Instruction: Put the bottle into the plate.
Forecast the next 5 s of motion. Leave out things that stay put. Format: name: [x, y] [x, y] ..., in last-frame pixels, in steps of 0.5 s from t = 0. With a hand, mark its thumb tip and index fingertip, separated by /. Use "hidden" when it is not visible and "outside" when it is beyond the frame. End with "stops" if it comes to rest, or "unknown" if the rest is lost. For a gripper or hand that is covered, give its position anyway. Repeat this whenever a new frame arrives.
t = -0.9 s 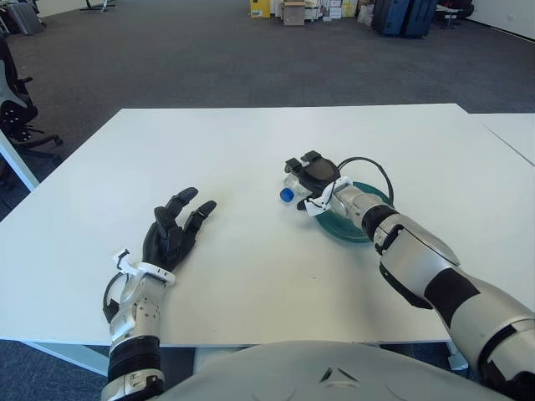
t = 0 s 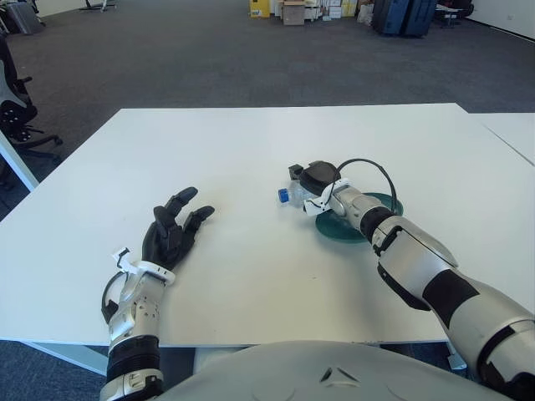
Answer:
clear bottle with blue cap: [306, 190] [306, 190] [307, 181] [310, 144] [317, 137] [332, 133] [351, 143] [355, 157] [354, 167] [351, 184] [350, 197]
left robot hand: [158, 209]/[196, 190] [158, 209]/[196, 189] [160, 206]/[198, 188] [163, 201]/[199, 184] [167, 196]/[202, 180] [172, 191]/[207, 176] [175, 188]/[209, 174] [177, 187]/[211, 173] [179, 185]/[213, 172] stops
right robot hand: [304, 204]/[292, 176] [304, 204]/[292, 176] [304, 196]/[293, 167] [306, 163]/[298, 129] [310, 156]/[304, 121] [324, 152]/[319, 118] [341, 163]/[335, 130] [347, 177]/[338, 145] [347, 187]/[337, 155] [349, 204]/[335, 172] [350, 217]/[334, 185]

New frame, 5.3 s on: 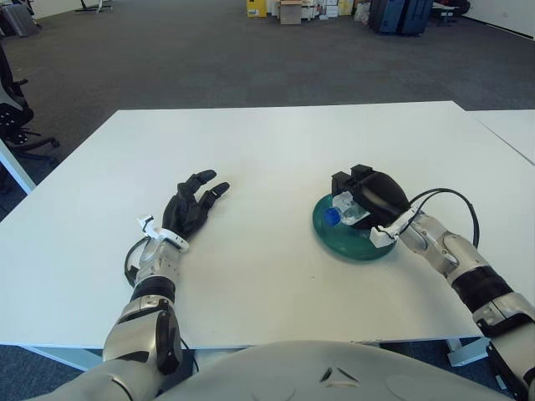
clear bottle with blue cap: [351, 206] [352, 215] [351, 217] [332, 210] stops
right robot hand: [352, 226]/[334, 194] [354, 236]/[334, 205] [347, 242]/[331, 206] [346, 239]/[321, 187] [349, 224]/[328, 166] [365, 171]/[367, 121] [395, 133]/[403, 115] [385, 146]/[380, 129] [393, 154]/[380, 140] [390, 157]/[372, 148] [391, 162]/[373, 153]

